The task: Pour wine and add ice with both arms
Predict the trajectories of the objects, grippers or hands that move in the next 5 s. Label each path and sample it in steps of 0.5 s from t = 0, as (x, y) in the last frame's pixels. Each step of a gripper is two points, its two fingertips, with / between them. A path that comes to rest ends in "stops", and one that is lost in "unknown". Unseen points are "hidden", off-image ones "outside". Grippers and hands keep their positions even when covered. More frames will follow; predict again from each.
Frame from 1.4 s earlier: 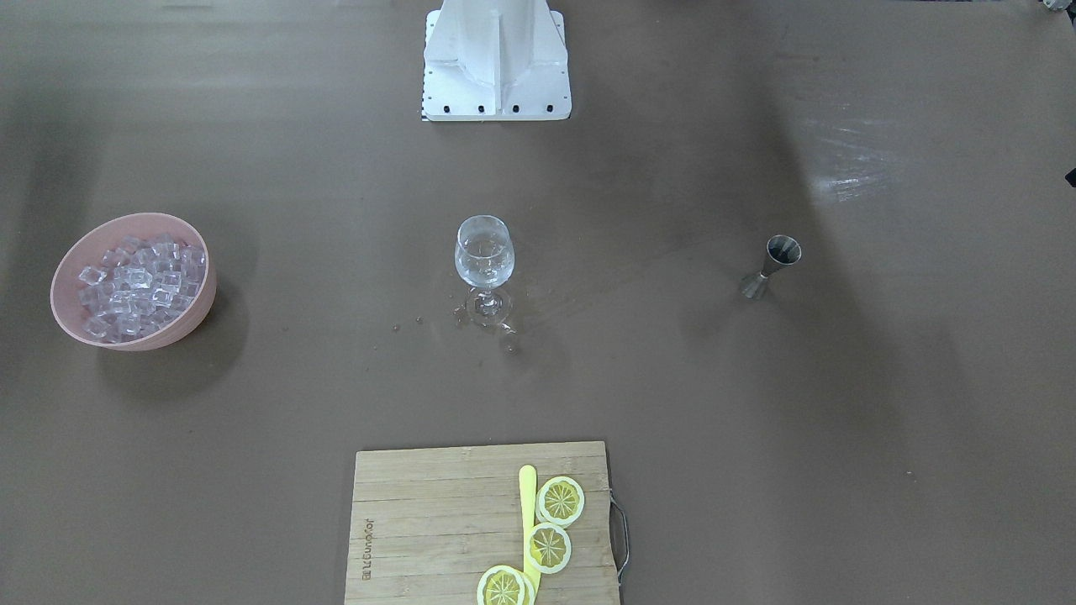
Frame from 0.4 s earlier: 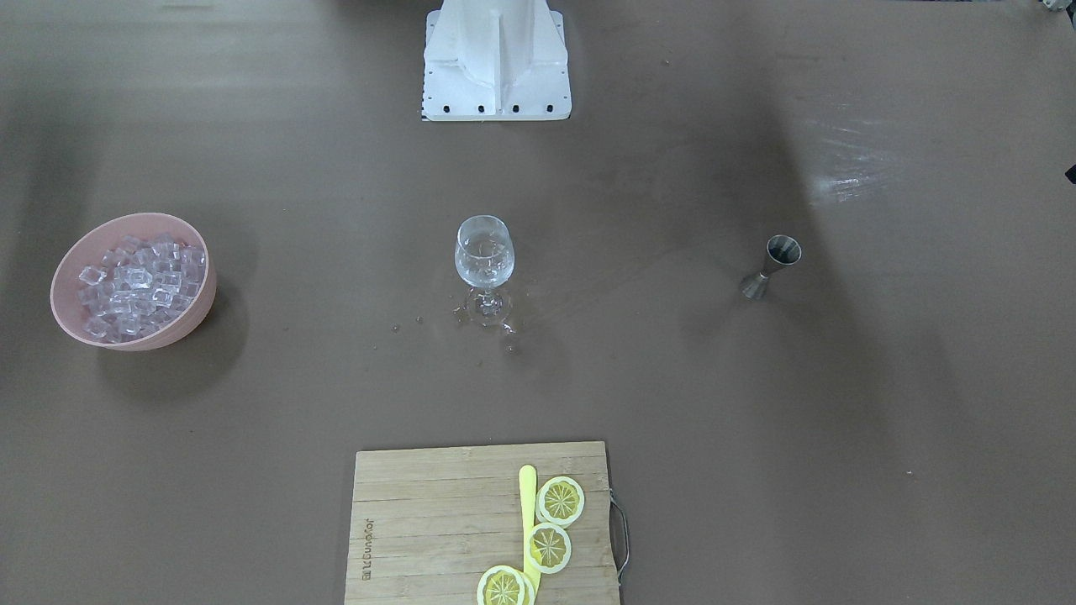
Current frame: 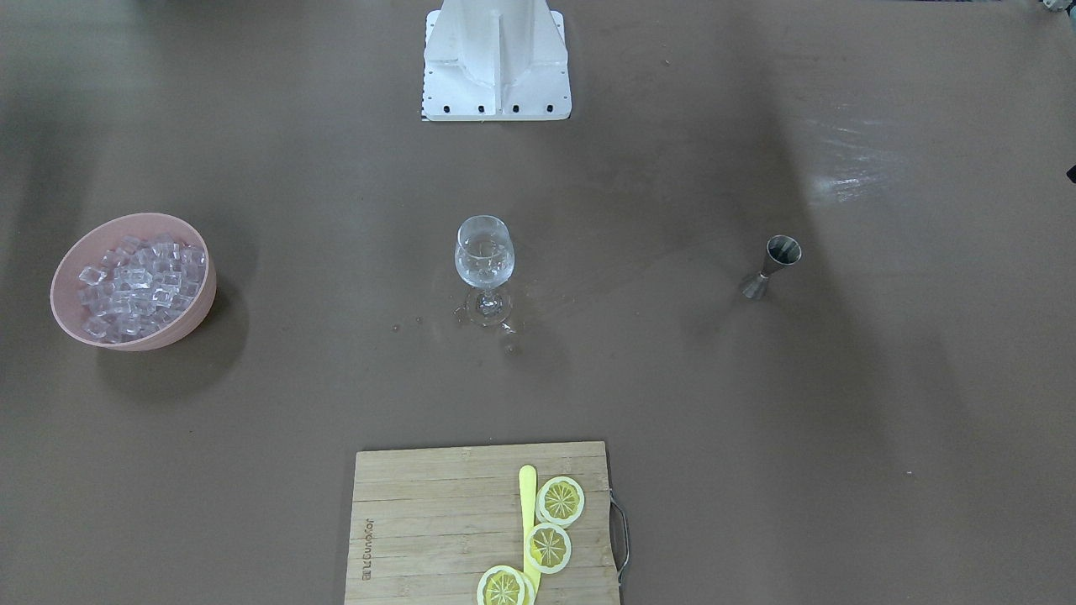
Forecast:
robot's left gripper: outside/(1074, 179) outside outside outside outside outside/(1029, 197) (982, 280)/(919, 244) (923, 275)/(872, 234) (868, 279)/(824, 235) (821, 289)/(780, 246) (801, 300)/(762, 258)

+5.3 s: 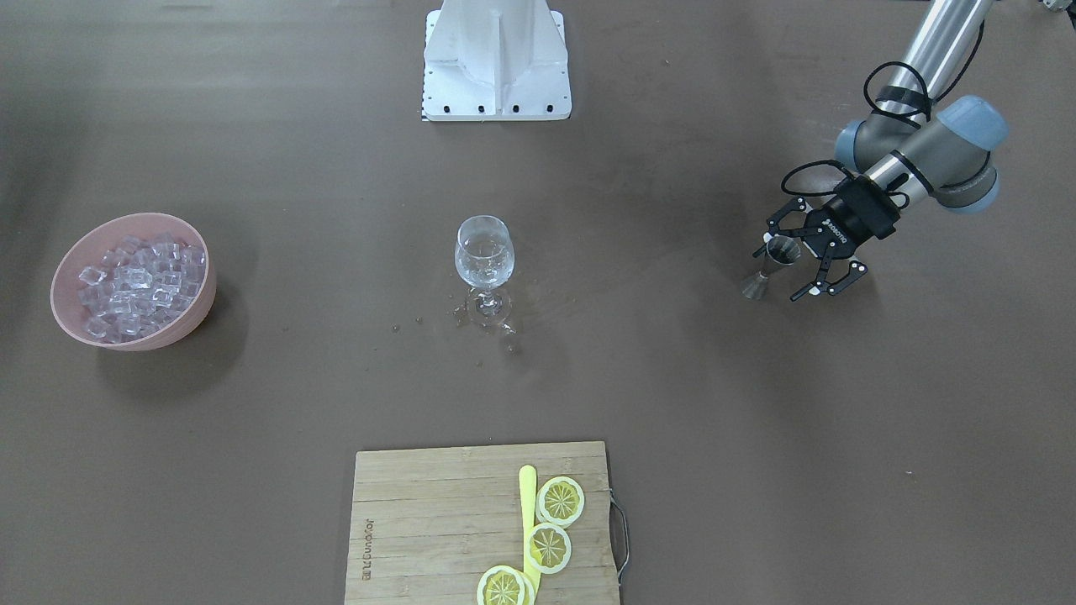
steel double jigger: (772, 267) (767, 268) (763, 268) (759, 270) (754, 272) (750, 275) (744, 277) (739, 280) (729, 281) (718, 282) (670, 287)
robot's left gripper: (790, 298)/(755, 259) (775, 291)/(751, 263) (763, 281)/(754, 271) (746, 278)/(738, 268) (738, 276)/(732, 267) (751, 287)/(743, 279) (751, 291)/(744, 283) (738, 293)/(731, 284) (734, 293)/(726, 284) (726, 295)/(718, 286) (675, 300)/(667, 292)

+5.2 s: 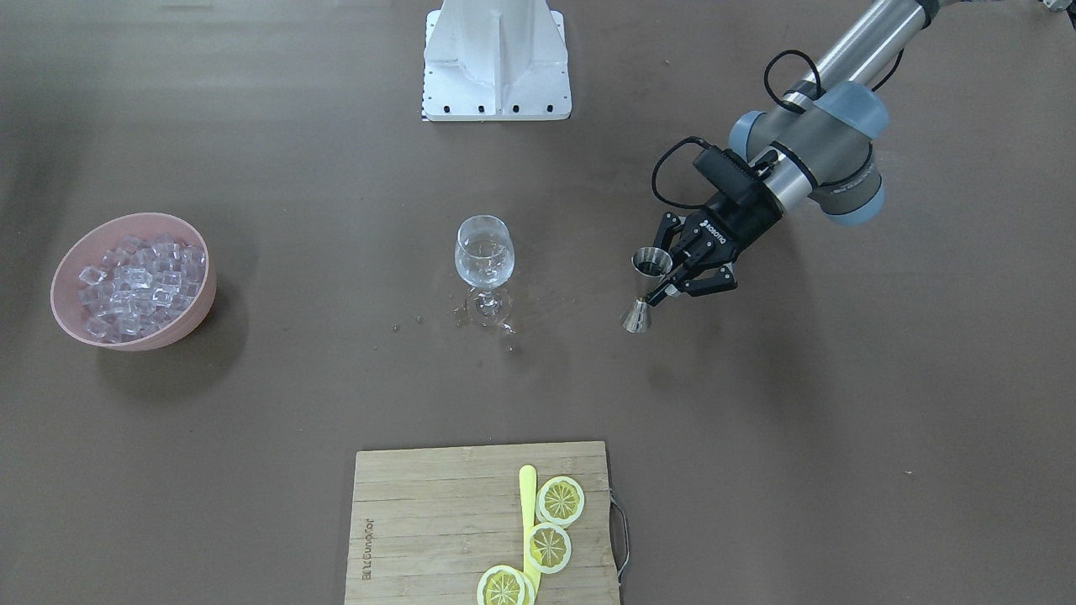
steel double jigger: (646, 289) (602, 275) (558, 261) (523, 252) (512, 257) (523, 273) (525, 277) (512, 265) (500, 253) (498, 251) (504, 260)
robot's left gripper: (648, 302)/(642, 294) (622, 296)/(616, 288) (579, 275)/(574, 268) (523, 266)/(519, 260) (515, 271)/(511, 265) (529, 287)/(526, 283) (532, 290)/(529, 288) (518, 272)/(518, 272) (506, 258)/(507, 259) (504, 262)/(505, 264) (514, 275)/(516, 277)

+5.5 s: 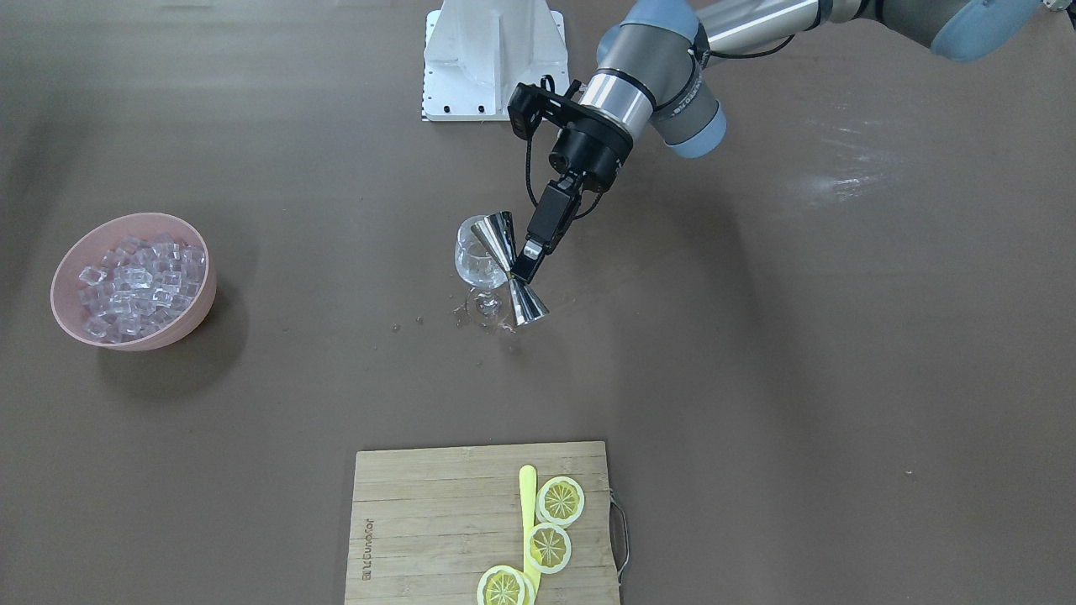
steel double jigger: (509, 267) (515, 270) (520, 273) (519, 265) (516, 254) (513, 242) (551, 256) (599, 276) (665, 296) (765, 318) (823, 323)
robot's left gripper: (517, 279)/(518, 281) (518, 279)/(520, 282) (524, 282)/(527, 286) (527, 282)/(531, 286) (519, 270)/(523, 274) (518, 249)/(520, 255) (546, 258)/(544, 261) (598, 282)/(591, 280) (674, 315)/(664, 311) (778, 337)/(766, 331) (829, 329)/(817, 325)

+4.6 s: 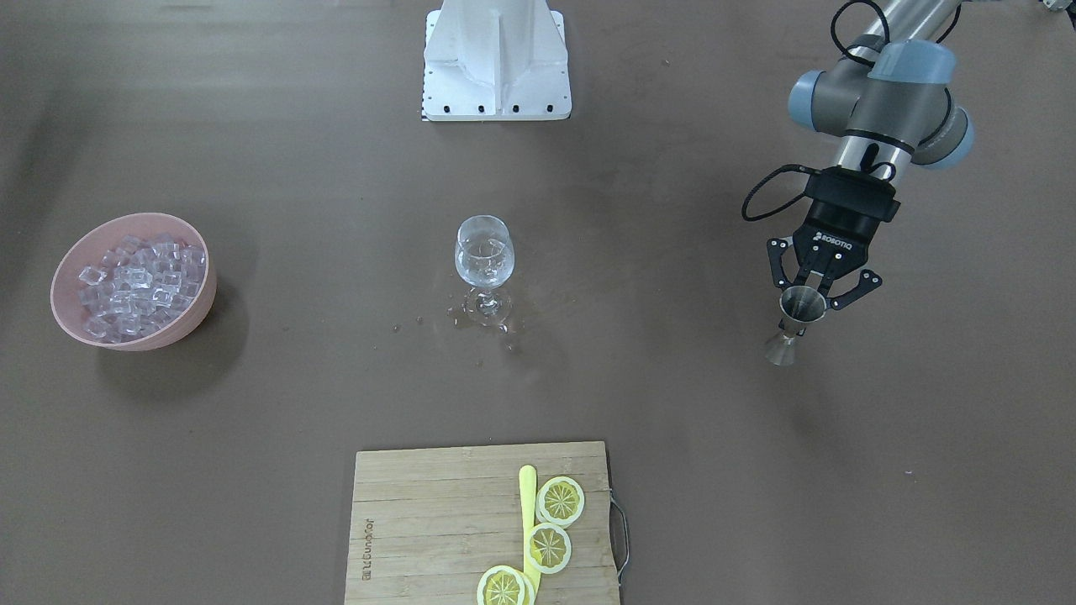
steel double jigger: (795, 324) (834, 323) (868, 324) (871, 326) (866, 328) (862, 329) (858, 328) (853, 325) (848, 322) stops
robot's left gripper: (793, 335)/(780, 330) (848, 326)/(836, 323) (870, 327)/(859, 325) (869, 330)/(858, 329) (862, 333)/(851, 332) (857, 332)/(846, 331) (854, 331)/(841, 329) (876, 326)/(823, 318) (879, 314)/(820, 301) (893, 302)/(832, 286) (1007, 323)/(936, 311)

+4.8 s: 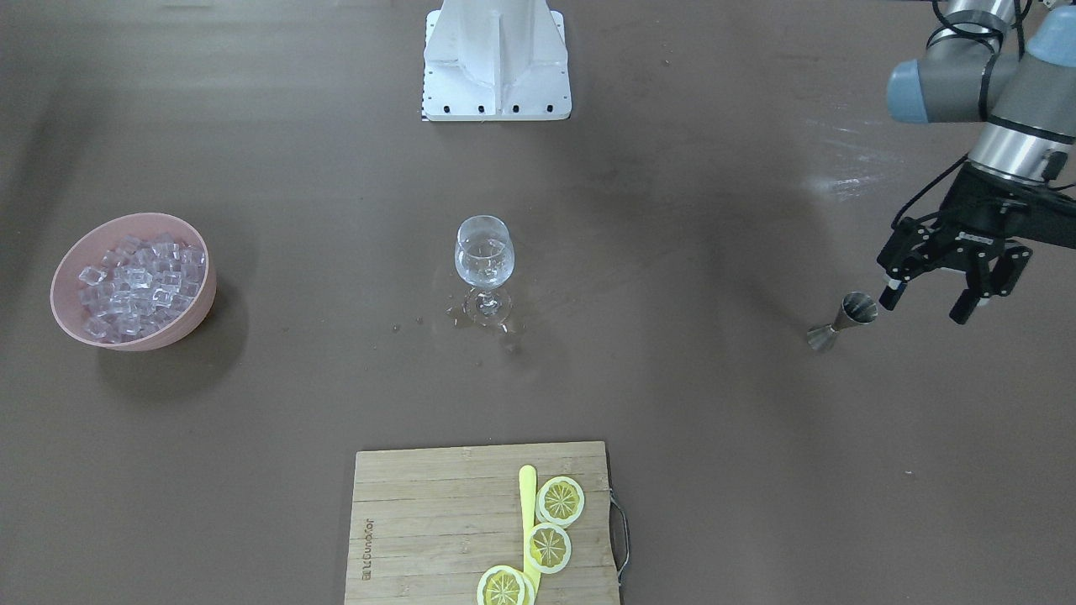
clear ice cube: (165, 264) (165, 264) (165, 264) (165, 264) (165, 264) (165, 264) (165, 264) (166, 264) (175, 262) (298, 240) (421, 219)
robot's left gripper: (957, 322)/(890, 308) (1053, 311)/(982, 304) (1070, 276)/(1007, 273) (1063, 257)/(1002, 254) (1062, 256)/(1001, 253) (1063, 256)/(1002, 253) (1065, 257)/(1004, 254) (1069, 261)/(1007, 259) (1073, 261)/(1012, 259) stops
robot's right gripper: outside outside (8, 266)/outside (133, 279)/(70, 288) (169, 281)/(111, 290) (165, 282)/(122, 288) (161, 285)/(123, 290) (155, 286)/(138, 288) (186, 277)/(169, 281) (378, 261)/(360, 263) (470, 237)/(452, 239)

